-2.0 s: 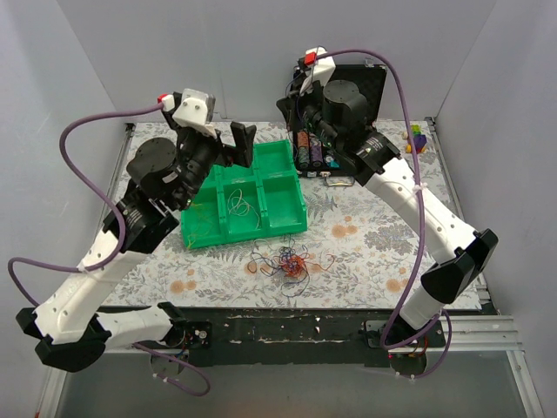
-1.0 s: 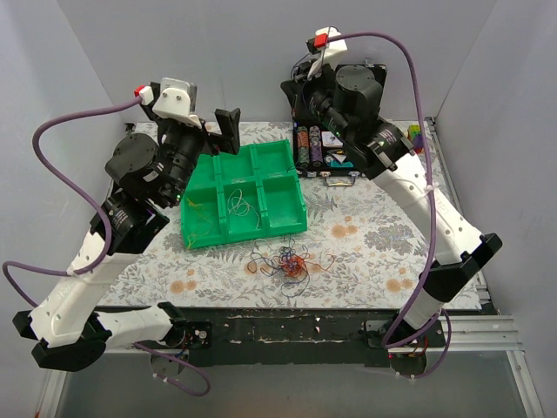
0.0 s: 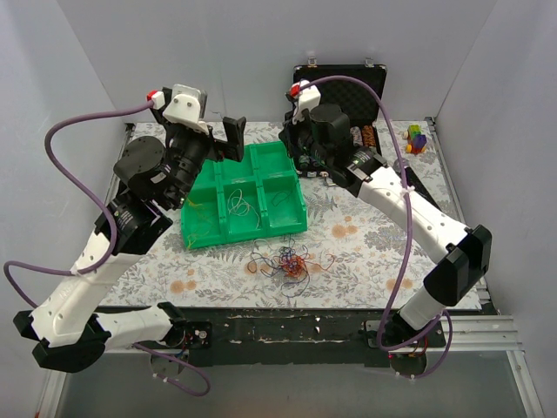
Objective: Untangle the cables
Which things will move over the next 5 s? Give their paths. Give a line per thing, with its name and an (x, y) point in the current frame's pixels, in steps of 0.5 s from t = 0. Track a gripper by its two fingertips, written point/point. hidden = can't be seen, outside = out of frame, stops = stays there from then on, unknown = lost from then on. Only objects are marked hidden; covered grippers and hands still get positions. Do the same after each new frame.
thin black cable: (284, 179) (281, 191) (279, 202) (282, 204) (281, 205) (282, 207) (282, 208) (282, 208) (282, 208) (281, 205) (278, 199)
robot's left gripper: (200, 104)/(246, 117) (195, 103)/(242, 115) (191, 104)/(238, 116) (191, 106)/(238, 118) (190, 106)/(236, 118) (219, 155)/(256, 175) (230, 170)/(261, 176) (257, 162)/(281, 179) (261, 164)/(276, 178) (267, 169)/(269, 171) (260, 159)/(261, 160)
robot's right gripper: (280, 134)/(280, 134) (266, 166)/(266, 166) (258, 167)/(258, 167) (263, 187)/(263, 187) (261, 182)/(276, 181) (271, 195)/(285, 191) (270, 192)/(284, 186) (269, 194)/(283, 187) (264, 198)/(277, 191) (265, 196)/(277, 190) (276, 202)/(290, 196)

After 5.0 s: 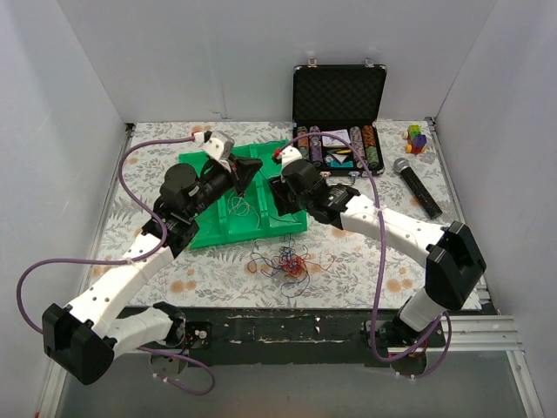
thin black cable: (278, 199) (277, 196) (279, 199) (279, 201) (281, 209) stops
robot's left gripper: (260, 160)/(261, 161) (260, 156)/(262, 157) (271, 162)/(273, 163) (269, 165)/(270, 166) (279, 179)/(280, 181) (287, 186)/(287, 188) (279, 184)/(289, 208) (279, 174)/(290, 202) (288, 219)/(284, 246) (292, 216)/(291, 226) (290, 213)/(289, 217)
robot's right gripper: (275, 202)/(290, 196) (284, 190)/(303, 183) (319, 174)/(341, 172) (336, 176)/(355, 176) (341, 183)/(359, 183) (343, 187)/(360, 188) (342, 191)/(358, 191) (342, 196)/(350, 196) (346, 197)/(351, 197) (351, 200)/(352, 200) (351, 200)/(351, 200)

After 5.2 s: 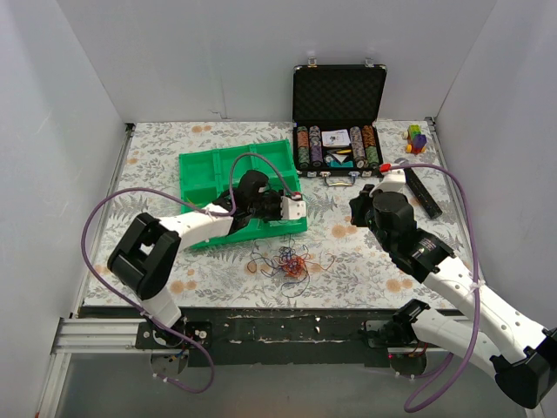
thin purple cable: (280, 259) (280, 259) (280, 259) (280, 259) (280, 259) (280, 259) (280, 259) (281, 259) (285, 259) (288, 259) (292, 259)
robot's left gripper: (289, 206)/(289, 208) (285, 197)/(285, 199) (283, 186)/(288, 202) (283, 176)/(291, 198) (282, 179)/(291, 204) (281, 248)/(279, 275) (269, 262)/(264, 282) (269, 271)/(268, 273) (284, 254)/(283, 255) (289, 234)/(289, 236) (291, 237)/(291, 239)
robot's right gripper: (351, 200)/(351, 200) (351, 200)/(351, 200) (349, 201)/(349, 201) (348, 204)/(348, 204) (341, 214)/(341, 214) (326, 241)/(336, 239) (321, 243)/(331, 240) (309, 241)/(319, 238) (290, 257)/(301, 251) (300, 270)/(310, 266) (310, 244)/(326, 238)

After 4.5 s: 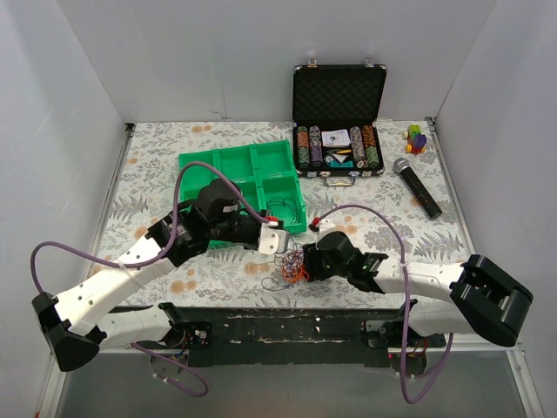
thin purple cable: (288, 259) (292, 259) (296, 258) (296, 257) (307, 237) (306, 156) (304, 129) (302, 165) (298, 152) (287, 146) (289, 153)
tangle of red, orange and dark cables: (292, 269) (297, 269) (303, 269) (302, 269) (305, 270) (311, 270) (315, 272) stops
thin white cable: (291, 266) (295, 266) (301, 266) (300, 267) (304, 266) (309, 268) (314, 270) (316, 271) stops
robot's left gripper: (289, 233)/(289, 235) (291, 237)/(291, 239) (300, 240)/(300, 242) (303, 239)/(303, 241) (310, 208)/(310, 211) (312, 134)/(312, 136) (306, 137)/(307, 139) (300, 159)/(301, 160) (297, 147)/(298, 148) (289, 141)/(290, 143) (288, 149)/(289, 151)
robot's right gripper: (300, 270)/(310, 266) (310, 244)/(326, 238) (304, 251)/(318, 239) (297, 256)/(307, 246) (309, 264)/(312, 263) (322, 271)/(326, 269) (321, 262)/(329, 259) (322, 256)/(330, 253) stops

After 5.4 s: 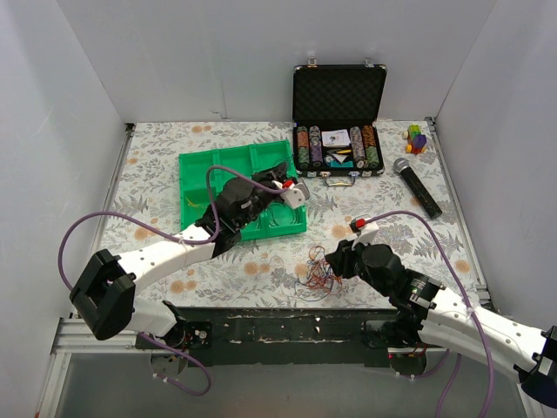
thin purple cable: (285, 165) (275, 171) (267, 172) (274, 182) (280, 193) (283, 204) stops
tangle of red, orange and dark cables: (319, 274) (319, 274) (319, 274) (319, 275) (320, 275) (320, 275) (323, 276) (324, 276) (324, 276) (324, 278) (334, 282)
thin white cable: (318, 272) (318, 272) (318, 272) (318, 272) (318, 272) (319, 272) (322, 274) (323, 274) (323, 274) (324, 275) (331, 278)
robot's left gripper: (285, 163)/(286, 165) (272, 169)/(273, 171) (264, 161)/(265, 162) (270, 173)/(271, 175) (285, 189)/(285, 190) (293, 191)/(294, 192) (294, 193)/(295, 194) (286, 194)/(293, 203) (293, 178)/(301, 191) (308, 251)/(305, 280) (313, 259)/(312, 284)
robot's right gripper: (326, 256)/(334, 252) (326, 256)/(334, 253) (325, 257)/(333, 254) (324, 257)/(333, 254) (325, 257)/(333, 254) (326, 257)/(334, 254) (327, 252)/(335, 249) (328, 250)/(336, 247) (327, 250)/(335, 248) (324, 247)/(332, 244) (323, 240)/(332, 237)

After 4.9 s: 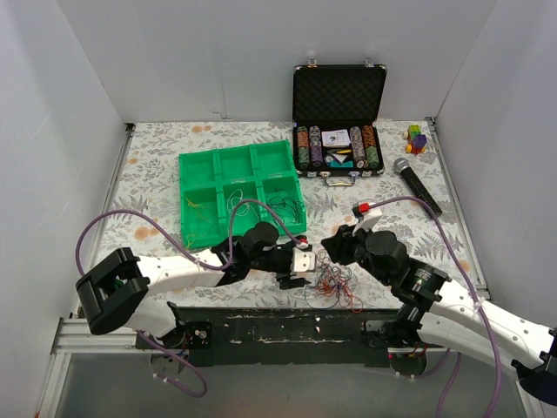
tangle of red, orange and dark cables: (333, 282) (335, 284) (334, 285) (333, 284) (332, 281) (331, 278) (330, 274) (326, 266) (321, 256) (316, 252) (315, 251)
thin white cable: (331, 278) (333, 280) (332, 280) (331, 278) (329, 274) (328, 270) (327, 266) (324, 256) (320, 243) (325, 221) (346, 163)
robot's left gripper: (312, 258)/(311, 283) (329, 274)/(327, 296) (332, 275)/(332, 277) (330, 249)/(331, 250) (325, 261)/(328, 279) (335, 269)/(337, 276) (333, 261)/(333, 262) (325, 228)/(326, 230) (323, 222)/(323, 223) (331, 188)/(332, 190) (338, 154)/(339, 156)
robot's right gripper: (322, 240)/(331, 237) (339, 243)/(349, 242) (351, 248)/(361, 248) (343, 250)/(360, 249) (354, 242)/(373, 243) (360, 238)/(379, 240) (359, 238)/(379, 239) (332, 242)/(354, 235) (310, 251)/(330, 237) (311, 252)/(334, 242) (306, 252)/(326, 246)

